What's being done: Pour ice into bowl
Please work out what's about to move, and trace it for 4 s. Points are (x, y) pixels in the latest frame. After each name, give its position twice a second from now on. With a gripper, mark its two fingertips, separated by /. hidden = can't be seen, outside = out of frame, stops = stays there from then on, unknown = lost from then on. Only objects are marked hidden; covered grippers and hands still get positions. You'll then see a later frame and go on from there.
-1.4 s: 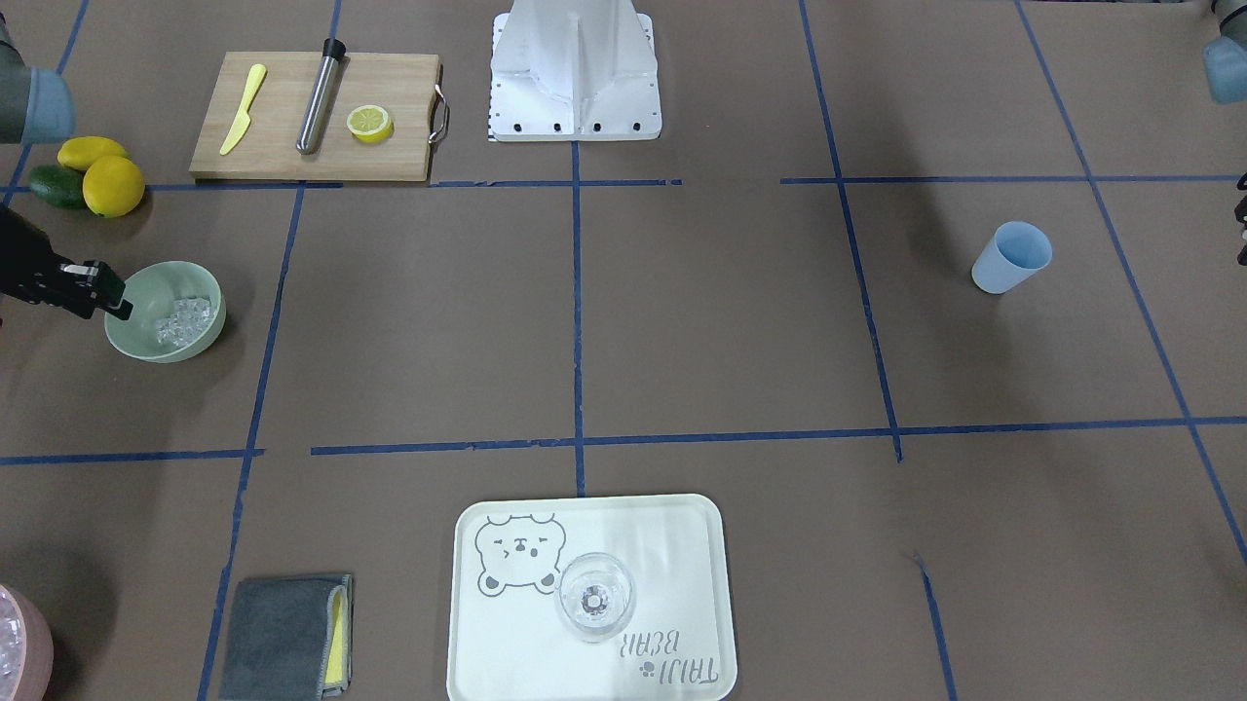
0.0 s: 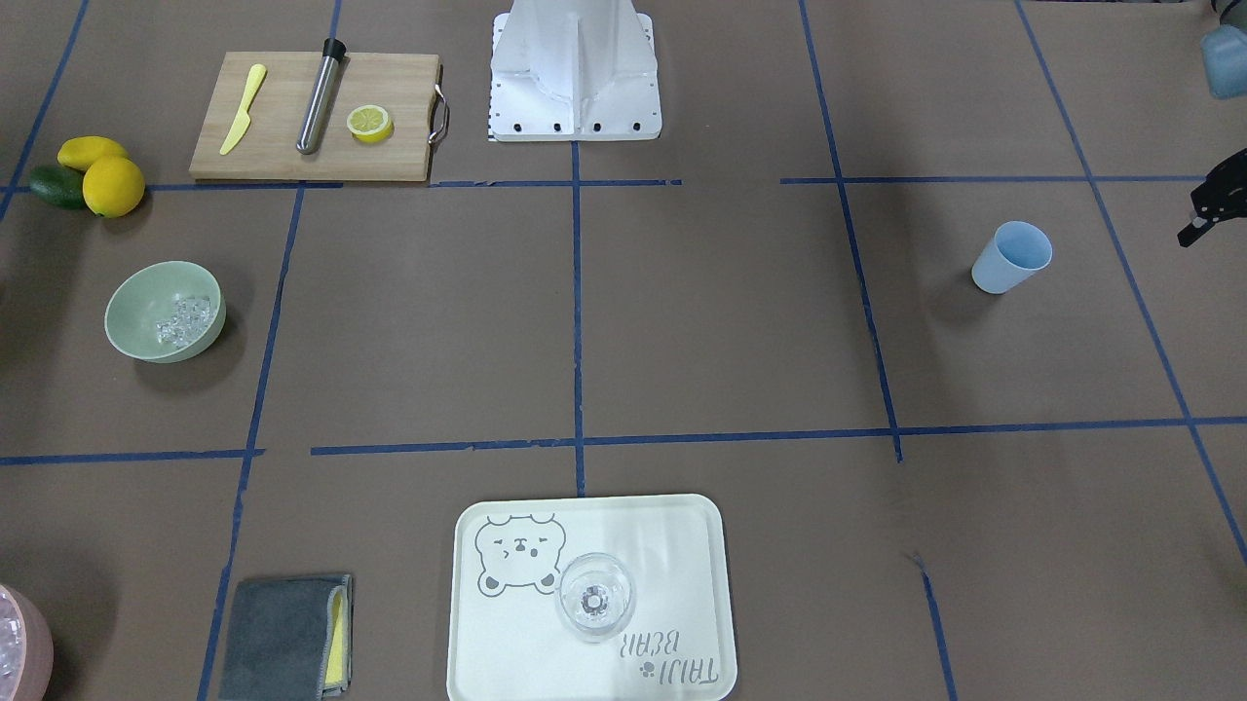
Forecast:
robot's left gripper: outside/(1183, 246) outside/(1183, 224) outside/(1196, 227) outside outside outside outside outside outside

